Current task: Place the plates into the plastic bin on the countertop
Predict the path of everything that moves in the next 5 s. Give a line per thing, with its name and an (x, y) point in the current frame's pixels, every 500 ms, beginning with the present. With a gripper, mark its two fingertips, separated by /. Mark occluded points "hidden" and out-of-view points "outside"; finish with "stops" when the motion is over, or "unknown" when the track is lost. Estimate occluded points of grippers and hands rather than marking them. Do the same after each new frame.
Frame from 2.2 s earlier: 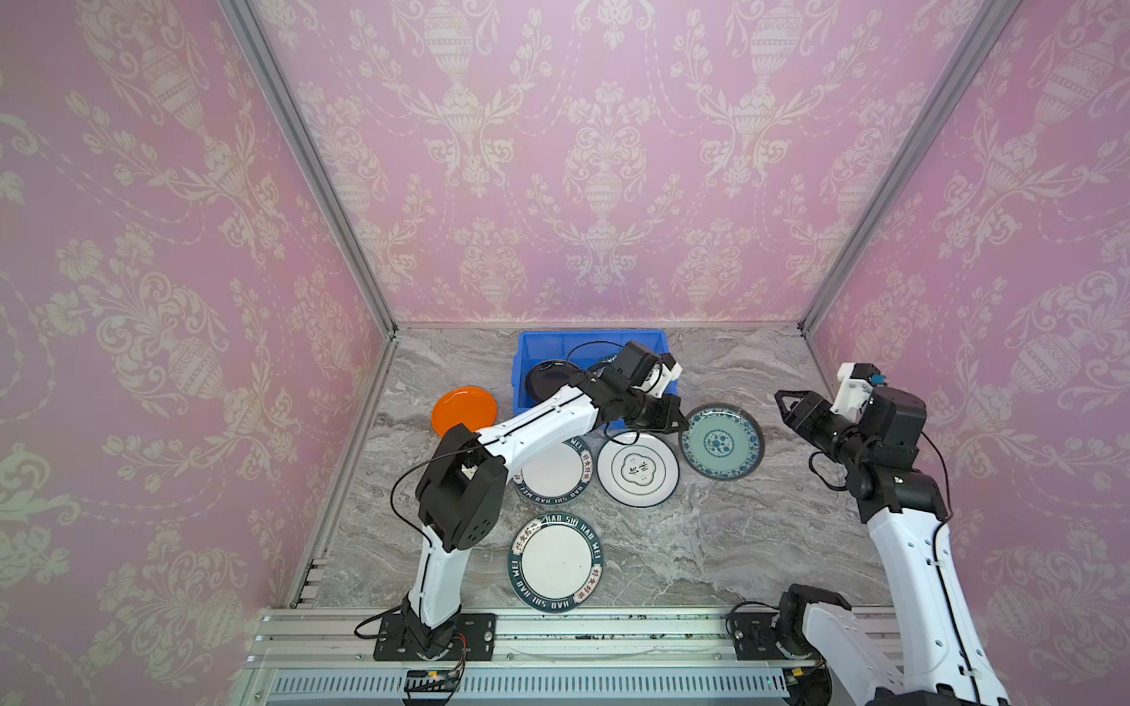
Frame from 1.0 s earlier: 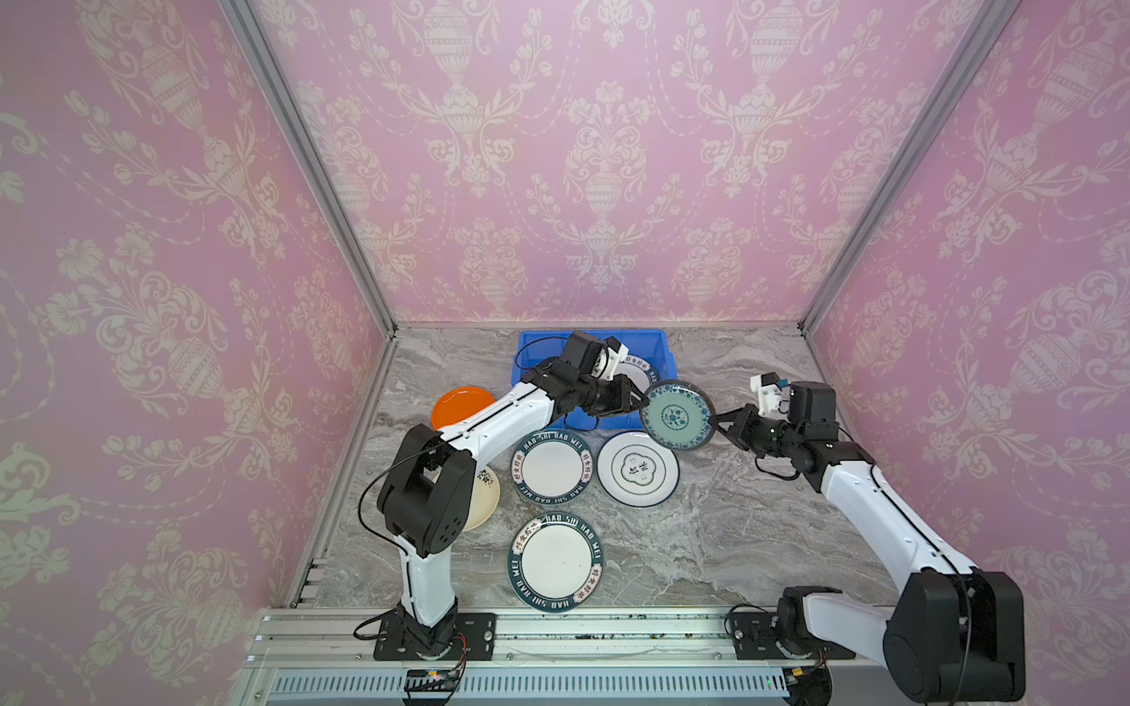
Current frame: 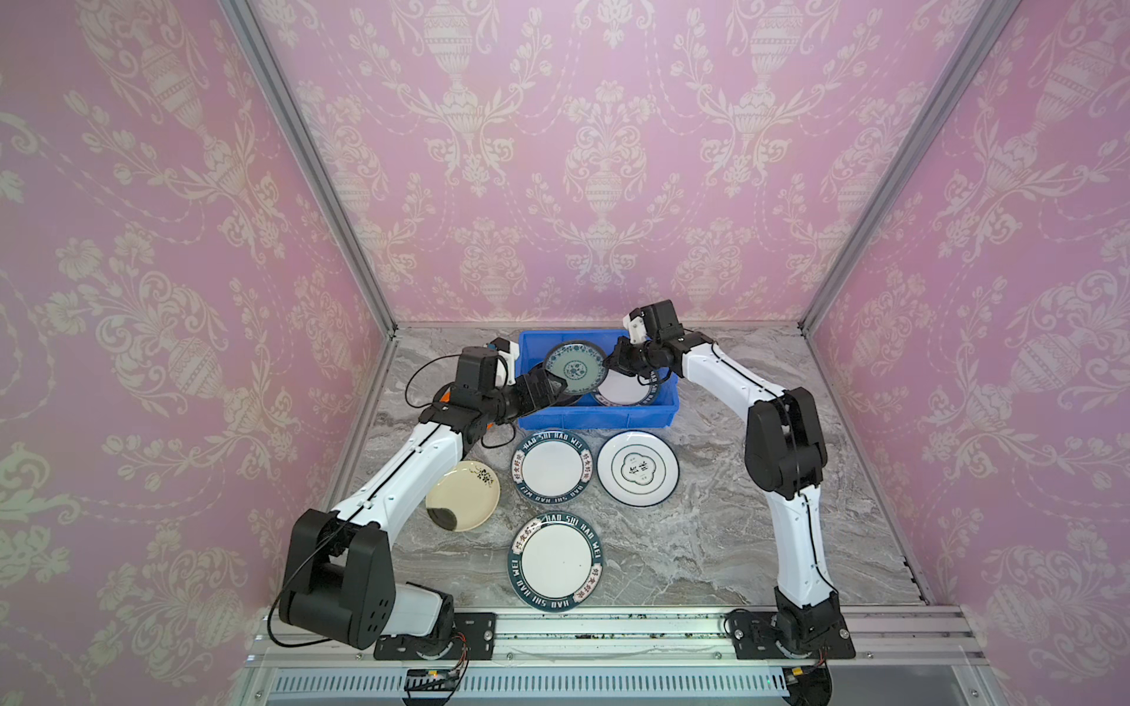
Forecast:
robot's left gripper: (534, 399)/(565, 385) (534, 401)/(565, 385) (531, 400)/(561, 384) (530, 400)/(560, 384) (531, 399)/(561, 384) (533, 402)/(562, 386) (531, 402)/(561, 387) (533, 399)/(562, 384) (544, 400)/(572, 387) (572, 431)/(602, 423) (574, 425)/(604, 415)
robot's right gripper: (606, 363)/(606, 363) (592, 370)/(593, 370) (582, 376)/(583, 377) (574, 373)/(587, 378) (574, 372)/(589, 376) (567, 368)/(583, 372) (565, 379)/(579, 382) (562, 357)/(575, 363) (646, 394)/(656, 399) (675, 489)/(686, 496) (678, 492)/(687, 500)

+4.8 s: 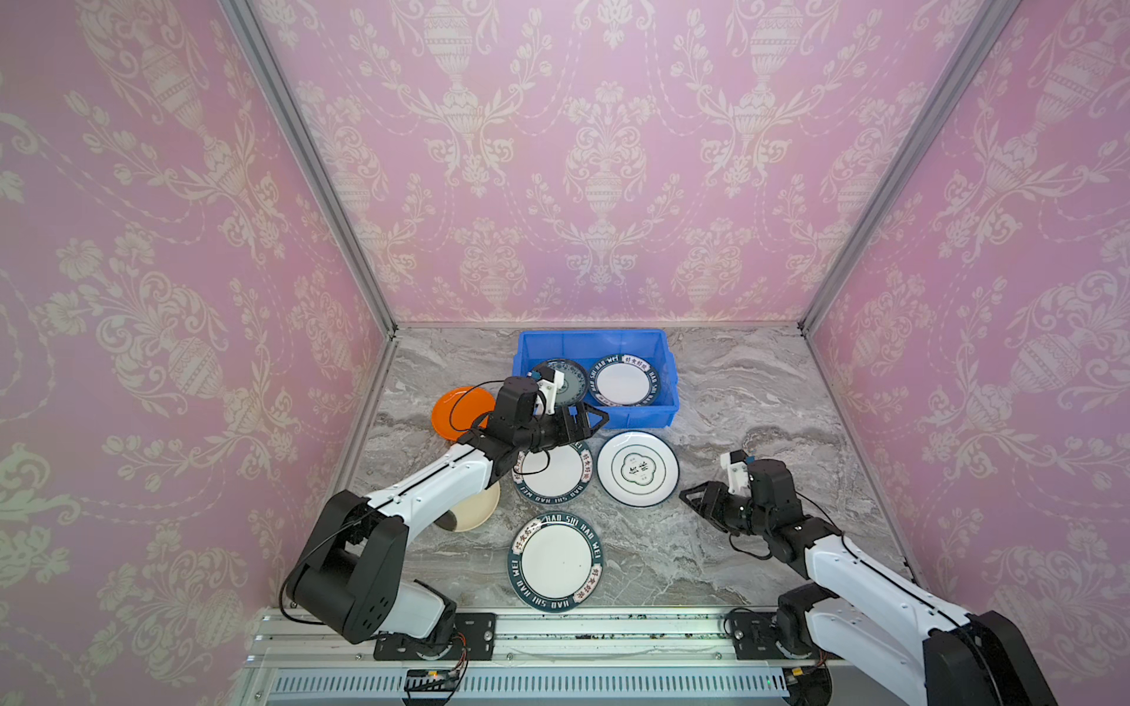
white plate with thin black rim: (637, 468) (637, 468) (636, 468) (636, 468) (637, 471) (647, 454) (651, 431) (647, 426) (647, 423) (646, 409) (634, 388)
robot's left gripper: (578, 428)/(607, 418) (573, 423)/(603, 413) (576, 418)/(606, 408) (577, 418)/(607, 408) (577, 418)/(607, 408) (581, 417)/(611, 407) (596, 416)/(620, 409) (609, 410)/(615, 408) (613, 412)/(614, 411) (615, 396)/(616, 396) (596, 366)/(597, 366)
robot's right gripper: (680, 495)/(690, 503) (672, 485)/(680, 493) (664, 475)/(669, 481) (664, 477)/(667, 481) (667, 483)/(668, 483) (678, 475)/(678, 475) (685, 447)/(685, 448) (680, 436)/(681, 437) (680, 438)/(680, 438) (677, 416)/(684, 423) (716, 396)/(724, 407)

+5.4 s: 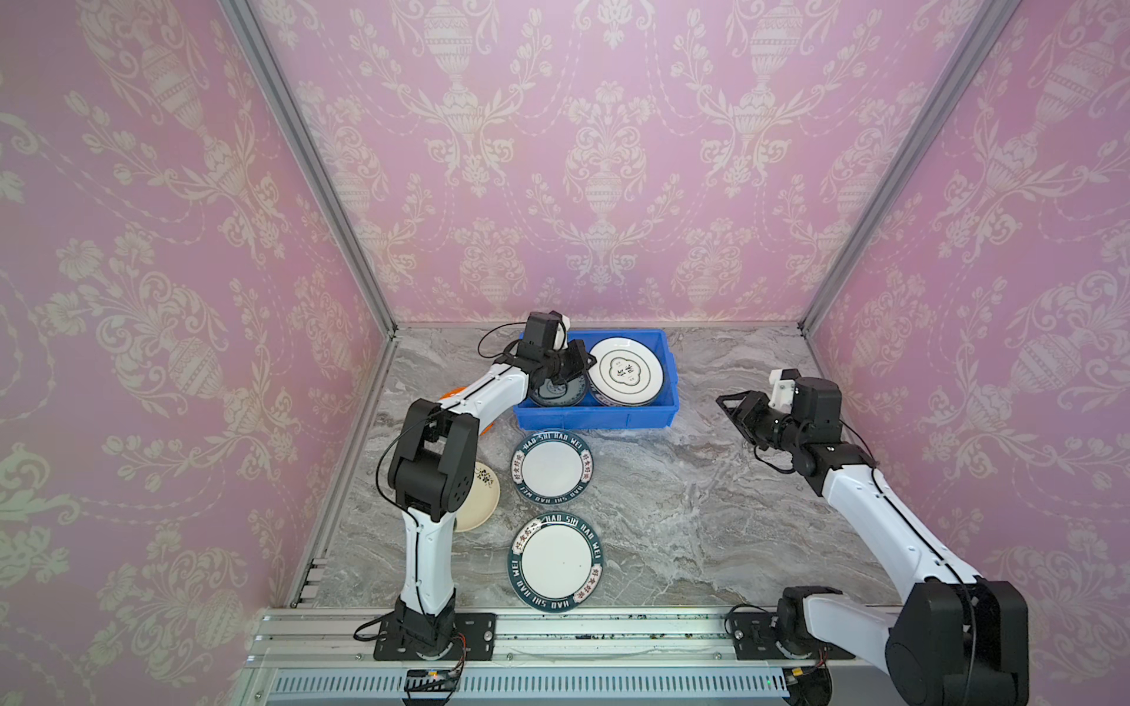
robot's left gripper: (593, 360)/(595, 360) (589, 367)/(590, 367) (592, 367)/(594, 366) (593, 364)/(597, 362) (585, 367)/(601, 360) (585, 371)/(601, 366) (588, 368)/(606, 363) (587, 353)/(609, 348) (581, 445)/(606, 442) stops
robot's right gripper: (719, 399)/(727, 410) (720, 407)/(727, 418) (721, 406)/(728, 416) (719, 407)/(725, 417) (718, 407)/(725, 417) (717, 404)/(723, 414) (708, 405)/(713, 414) (644, 439)/(650, 443) (615, 505)/(622, 508) (587, 539)/(593, 542) (585, 540)/(588, 541)

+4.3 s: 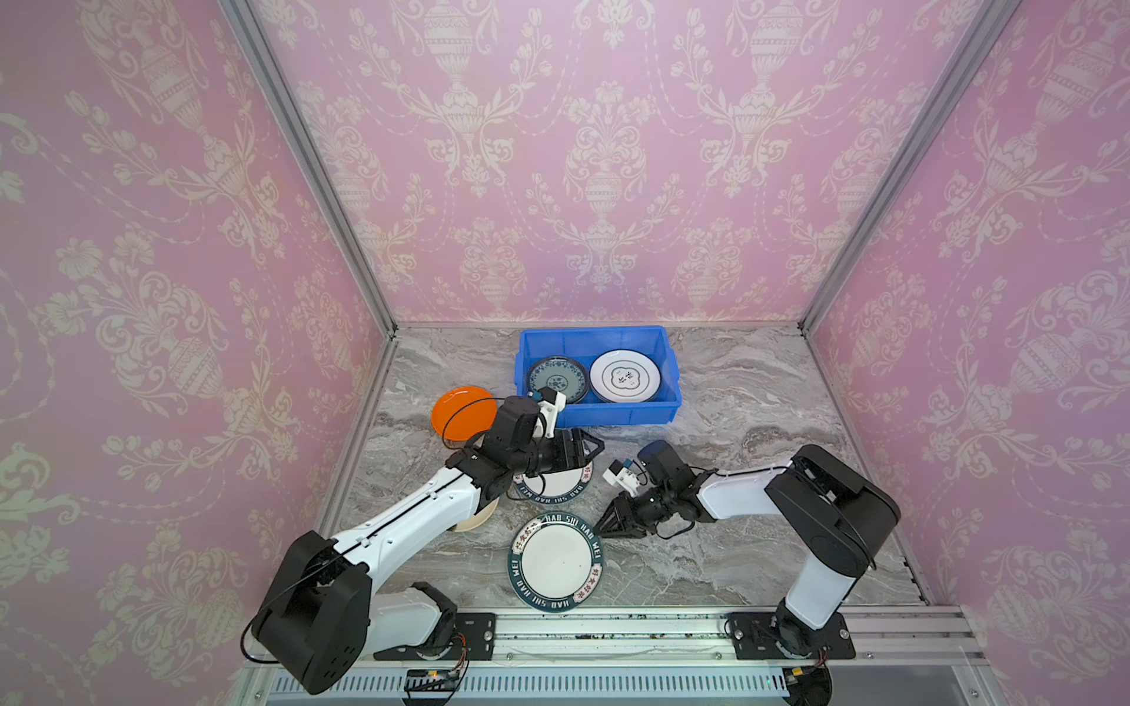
white plate with green lettered rim: (554, 561) (554, 561) (561, 553) (570, 540) (616, 458) (637, 411) (638, 401) (639, 400) (639, 387) (640, 369) (630, 369)
robot's left gripper: (579, 452)/(603, 447) (580, 449)/(603, 443) (577, 448)/(601, 442) (581, 415)/(607, 412) (583, 397)/(606, 394) (595, 396)/(606, 393) (600, 392)/(601, 392) (602, 391)/(603, 390) (601, 378)/(603, 377) (604, 363)/(605, 362) (595, 361)/(596, 360)
robot's right gripper: (594, 532)/(601, 535) (584, 539)/(588, 540) (586, 540)/(586, 540) (605, 525)/(605, 525) (657, 454)/(657, 454) (677, 410)/(677, 410) (675, 408)/(675, 409) (679, 408)/(686, 416) (720, 402)/(728, 413) (744, 409)/(749, 422) (743, 411)/(748, 424)

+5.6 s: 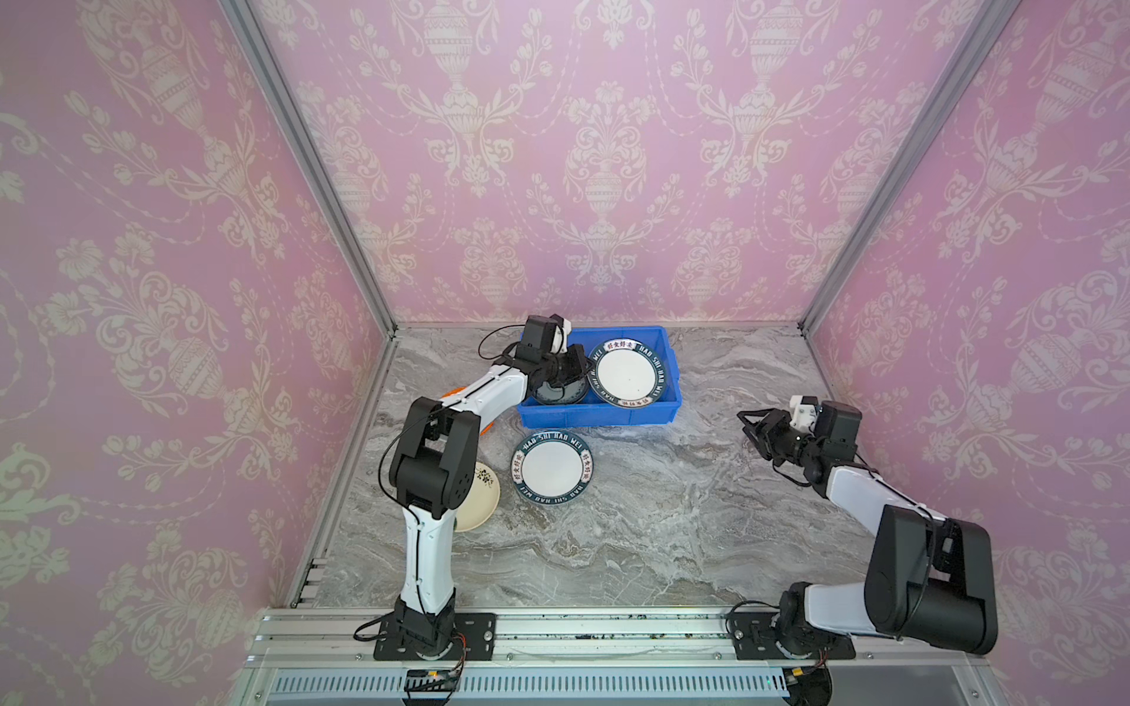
robot's left gripper: (592, 366)/(594, 365) (592, 371)/(593, 370) (594, 364)/(596, 363) (593, 366)/(597, 364) (586, 359)/(601, 352) (580, 348)/(596, 341) (563, 352)/(582, 345) (556, 378)/(575, 371) (539, 404)/(554, 399) (530, 439)/(549, 433) (534, 441)/(552, 434)
robot's right gripper: (740, 414)/(744, 427) (739, 413)/(743, 426) (738, 414)/(742, 427) (738, 413)/(742, 426) (730, 412)/(734, 425) (731, 412)/(735, 425) (715, 412)/(722, 423) (677, 434)/(687, 441) (642, 469)/(649, 472) (615, 469)/(623, 473) (596, 472)/(601, 476)

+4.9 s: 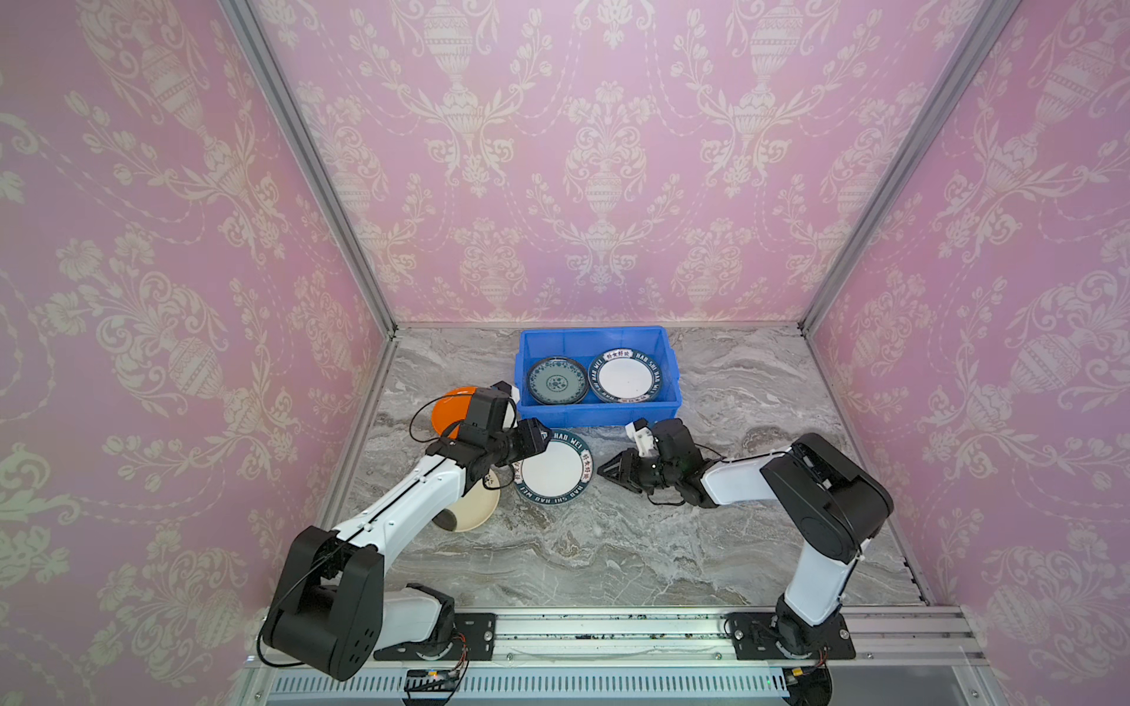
white plate with green lettered rim: (553, 468) (553, 468) (553, 467) (553, 466) (568, 472) (593, 450) (603, 429) (604, 424) (607, 409) (612, 373) (616, 362)
robot's left gripper: (534, 441)/(552, 435) (537, 443)/(554, 437) (536, 443)/(553, 436) (535, 443)/(553, 436) (536, 435)/(554, 429) (546, 426)/(563, 420) (560, 419)/(568, 415) (564, 418)/(569, 416) (569, 409)/(570, 408) (577, 360)/(578, 359) (586, 358)/(587, 358)
robot's right gripper: (598, 471)/(604, 475) (589, 466)/(594, 470) (585, 465)/(588, 468) (586, 466)/(587, 467) (603, 475)/(603, 476) (631, 451)/(632, 452) (640, 434)/(641, 434) (642, 429)/(642, 429) (642, 417)/(647, 423) (697, 386)/(703, 398) (707, 384)/(712, 396)

